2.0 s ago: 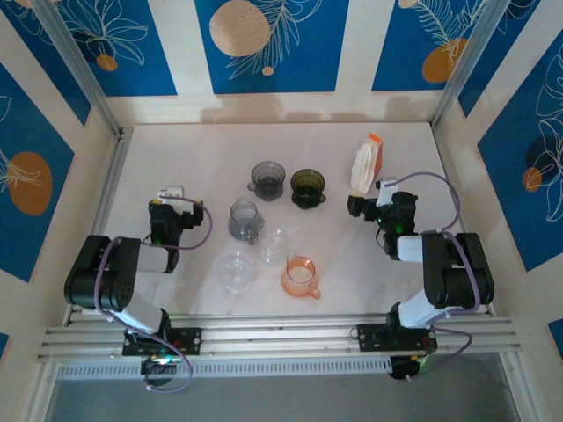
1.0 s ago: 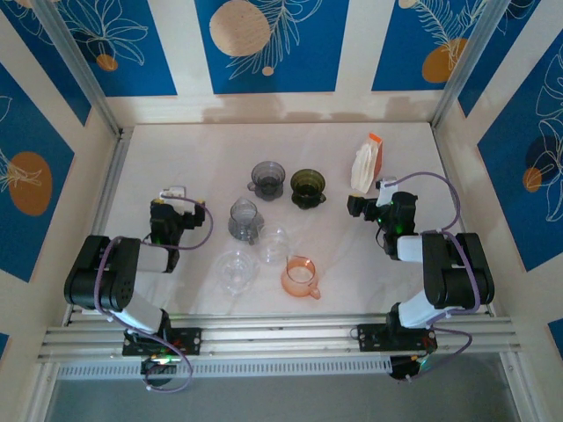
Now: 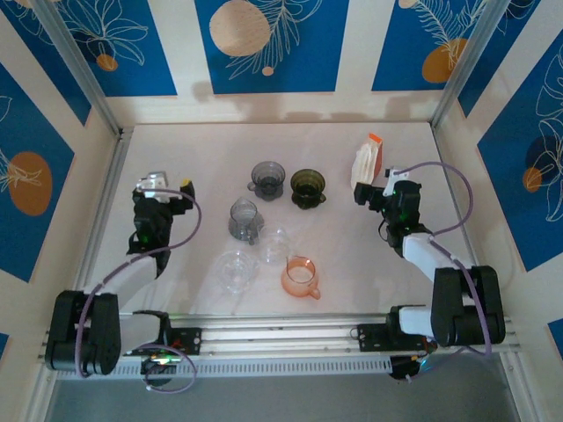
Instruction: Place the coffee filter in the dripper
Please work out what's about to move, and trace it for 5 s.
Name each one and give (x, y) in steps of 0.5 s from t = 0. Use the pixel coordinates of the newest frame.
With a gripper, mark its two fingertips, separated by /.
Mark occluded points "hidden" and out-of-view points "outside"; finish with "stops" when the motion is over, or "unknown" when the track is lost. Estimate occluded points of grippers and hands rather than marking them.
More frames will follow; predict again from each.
grey glass pitcher: (245, 221) (245, 221) (245, 221) (245, 221) (245, 221) (244, 220) (235, 214) (227, 209) (220, 205) stops
clear glass pitcher: (274, 246) (274, 246) (274, 246) (274, 246) (274, 246) (272, 244) (265, 234) (258, 224) (252, 215) stops
robot's left gripper: (150, 184)/(183, 180) (148, 191)/(166, 171) (182, 188)/(197, 177) (211, 229)/(226, 222) (211, 235)/(227, 228) (211, 234)/(228, 227) (211, 231)/(228, 224) (206, 233)/(223, 225) (204, 231)/(222, 222) (203, 228)/(221, 219) (203, 234)/(222, 224)
robot's right gripper: (363, 184)/(392, 187) (362, 173)/(388, 185) (345, 189)/(368, 201) (294, 238)/(318, 234) (277, 242)/(299, 232) (271, 254)/(294, 239) (266, 243)/(284, 232) (251, 224)/(269, 214) (253, 220)/(276, 209) (289, 260)/(314, 246) (290, 279)/(317, 263)

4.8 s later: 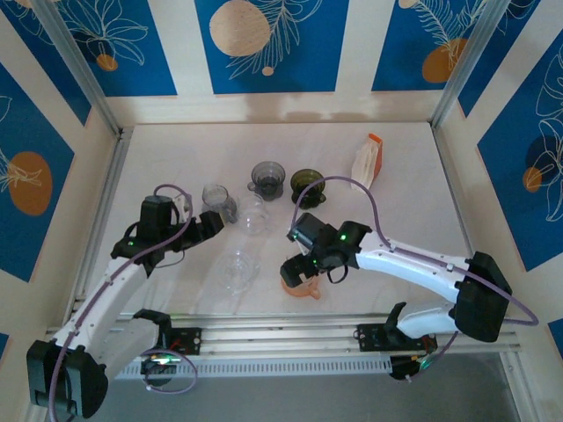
orange glass pitcher: (300, 277) (300, 277) (283, 268) stops
olive green dripper: (308, 188) (308, 188) (308, 188) (308, 188) (308, 188) (307, 187) (306, 192) (297, 216) (282, 246) stops
robot's right gripper: (290, 275)/(317, 259) (288, 279)/(312, 264) (273, 269)/(295, 255) (274, 253)/(301, 237) (314, 185)/(334, 186) (319, 181)/(326, 182) (325, 186)/(325, 186) (311, 208)/(312, 208) (297, 234)/(297, 234) stops

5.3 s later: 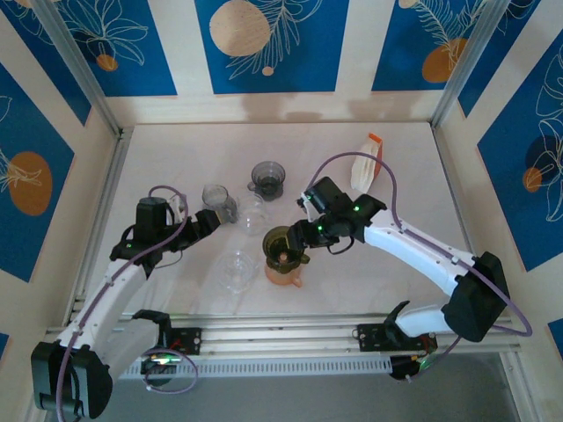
orange holder with filters: (367, 164) (367, 164) (367, 164) (367, 164) (367, 164) (353, 163) (336, 163) stops
white paper coffee filter: (364, 166) (364, 166) (364, 166) (364, 166) (364, 166) (351, 165) (334, 164) stops
robot's right gripper: (291, 242)/(306, 240) (307, 219)/(329, 218) (353, 166)/(367, 170) (371, 163)/(382, 167) (375, 164)/(381, 165) (374, 163)/(376, 163) (348, 161)/(349, 161) (345, 163)/(348, 163) (344, 159)/(353, 159) (319, 162)/(328, 161) (326, 159)/(332, 158)

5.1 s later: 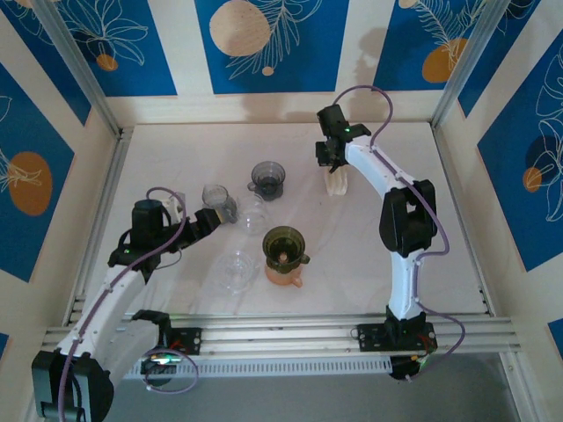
robot's right gripper: (327, 159)/(332, 159) (327, 160)/(332, 160) (327, 161)/(332, 160) (330, 161)/(330, 161) (329, 157)/(330, 157) (327, 152)/(332, 152) (326, 156)/(332, 156) (329, 157)/(335, 157) (331, 160)/(336, 160) (334, 159)/(334, 159) (336, 152)/(336, 152)

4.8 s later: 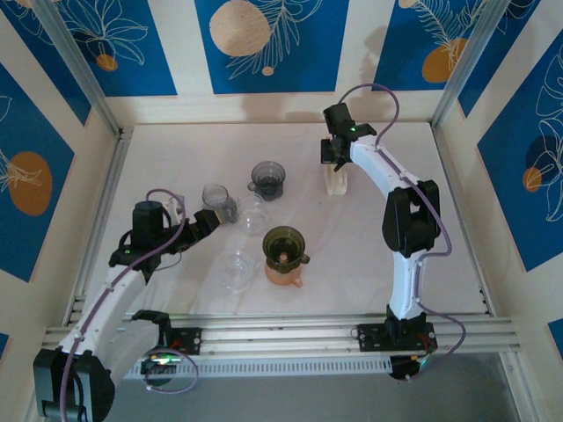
white paper coffee filter: (334, 166) (334, 162) (336, 153) (328, 182) (306, 226) (291, 241) (290, 241) (286, 245) (284, 245) stops
robot's left gripper: (201, 231)/(219, 219) (201, 231)/(219, 219) (202, 231)/(219, 218) (202, 231)/(219, 218) (203, 226)/(219, 214) (206, 225)/(221, 213) (208, 222)/(222, 211) (212, 220)/(225, 209) (229, 212)/(244, 207) stops
robot's right gripper: (335, 156)/(335, 156) (335, 148)/(335, 148) (336, 132)/(336, 132) (330, 165)/(331, 165) (308, 225)/(308, 225) (293, 229)/(293, 229) (275, 240)/(276, 239) (267, 242)/(280, 234) (282, 228)/(299, 217) (281, 230)/(291, 222) (285, 230)/(285, 229)

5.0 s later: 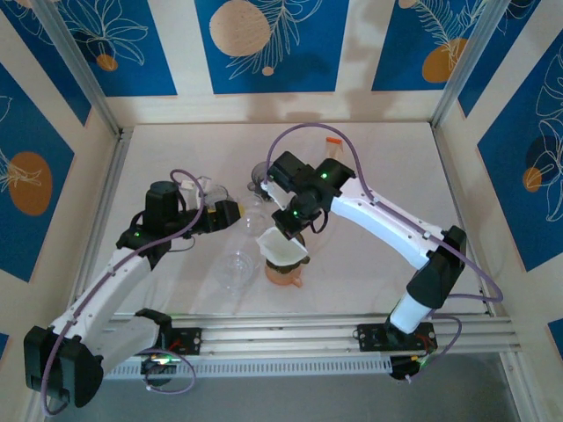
robot's left gripper: (228, 216)/(244, 211) (233, 218)/(247, 214) (244, 226)/(256, 224) (253, 244)/(267, 244) stops
robot's right gripper: (284, 229)/(285, 229) (293, 228)/(294, 228) (294, 233)/(294, 232) (294, 233)/(294, 233) (289, 232)/(299, 226) (297, 234)/(299, 233) (291, 238)/(305, 231) (299, 244)/(310, 239) (298, 250)/(299, 249) (293, 248)/(299, 245) (285, 242)/(303, 234)

